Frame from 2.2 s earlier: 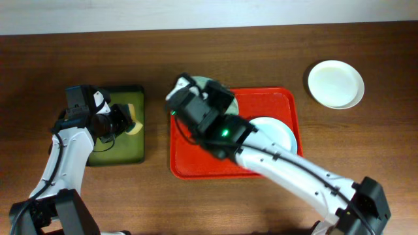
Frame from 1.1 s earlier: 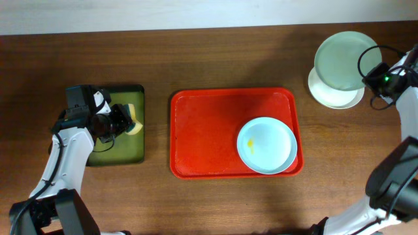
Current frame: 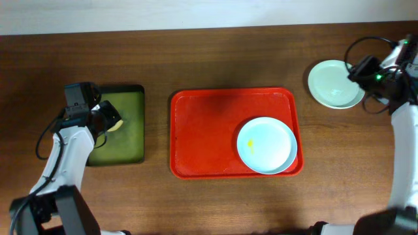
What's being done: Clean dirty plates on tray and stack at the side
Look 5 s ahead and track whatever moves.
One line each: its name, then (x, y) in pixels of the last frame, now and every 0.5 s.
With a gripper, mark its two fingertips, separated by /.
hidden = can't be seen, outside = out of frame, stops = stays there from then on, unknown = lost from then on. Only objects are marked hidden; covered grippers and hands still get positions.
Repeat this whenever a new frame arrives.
light blue plate: (266, 145) (266, 145) (266, 145) (266, 145) (266, 144) (245, 145) (221, 146) (220, 147) (220, 146) (220, 136) (221, 133)
yellow and green sponge: (113, 119) (116, 123) (117, 124) (117, 124) (117, 124) (120, 123) (124, 123) (130, 122) (133, 123) (130, 107) (203, 120)
robot's left gripper: (109, 117)/(109, 117) (114, 125)/(114, 125) (114, 124)/(114, 124) (114, 124)/(114, 124) (114, 124)/(114, 124) (114, 124)/(114, 124) (126, 121)/(126, 121) (128, 121)/(128, 121) (129, 123)/(129, 123) (127, 107)/(127, 107) (199, 119)/(199, 119)
robot's right gripper: (349, 69)/(365, 81) (298, 111)/(318, 120) (292, 146)/(305, 153) (292, 155)/(300, 160) (290, 156)/(297, 160) (281, 151)/(281, 151) (247, 149)/(247, 149) (245, 129)/(254, 129) (247, 141)/(247, 141) (248, 132)/(248, 132) (249, 131)/(249, 131)

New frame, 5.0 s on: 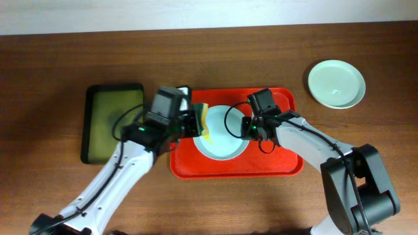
light blue plate: (221, 133) (221, 135) (221, 135) (219, 136) (221, 134) (221, 134) (221, 134) (220, 133) (220, 133) (222, 129) (225, 120)
yellow and green sponge: (203, 120) (208, 130) (214, 134) (208, 138) (215, 138) (224, 139) (224, 133) (216, 129) (216, 127) (197, 120) (170, 112)
robot's left gripper: (199, 119)/(199, 119) (209, 127)/(209, 127) (218, 133)/(218, 133) (203, 136)/(203, 136) (225, 137)/(225, 137) (222, 131)/(222, 131) (215, 138)/(215, 138) (212, 120)/(212, 120) (217, 125)/(217, 125) (194, 125)/(194, 125) (163, 111)/(163, 111)
robot's right gripper: (249, 131)/(249, 131) (249, 137)/(249, 137) (249, 137)/(249, 137) (248, 137)/(248, 137) (249, 137)/(249, 137) (248, 137)/(249, 137) (249, 137)/(249, 137) (248, 136)/(248, 136) (248, 136)/(248, 136) (247, 136)/(247, 136) (259, 112)/(259, 112)

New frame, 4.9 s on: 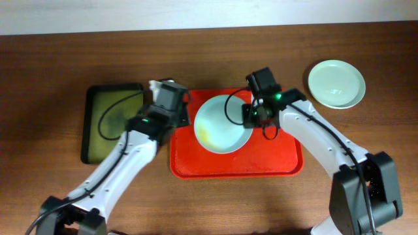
light blue plate: (223, 124) (230, 106) (234, 107) (235, 108) (235, 109) (277, 86) (351, 57) (338, 78) (336, 84) stops
yellow and green sponge: (179, 112) (133, 111) (122, 119) (122, 122) stops
robot's left gripper: (174, 109)/(174, 109) (128, 108)/(128, 108) (118, 118)/(118, 118) (115, 126)/(123, 122) (97, 115)/(125, 99) (99, 121)/(127, 105) stops
robot's right gripper: (253, 118)/(253, 118) (253, 94)/(253, 94) (240, 93)/(240, 93) (240, 93)/(240, 93) (247, 91)/(247, 91) (310, 83)/(310, 83) (373, 77)/(373, 77) (357, 86)/(372, 101) (372, 77)/(398, 103) (327, 128)/(359, 149) (321, 131)/(352, 151)

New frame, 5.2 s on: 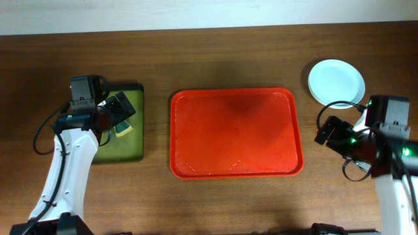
robot's left gripper: (99, 122)/(127, 105) (99, 122)/(127, 105) (99, 122)/(127, 105) (99, 122)/(127, 105) (99, 122)/(127, 105) (99, 122)/(127, 105) (86, 131)/(117, 113) (86, 151)/(123, 142) (97, 150)/(134, 146) stops
robot's right gripper: (319, 131)/(350, 150) (303, 148)/(340, 149) (292, 141)/(325, 138) (302, 138)/(334, 140) stops

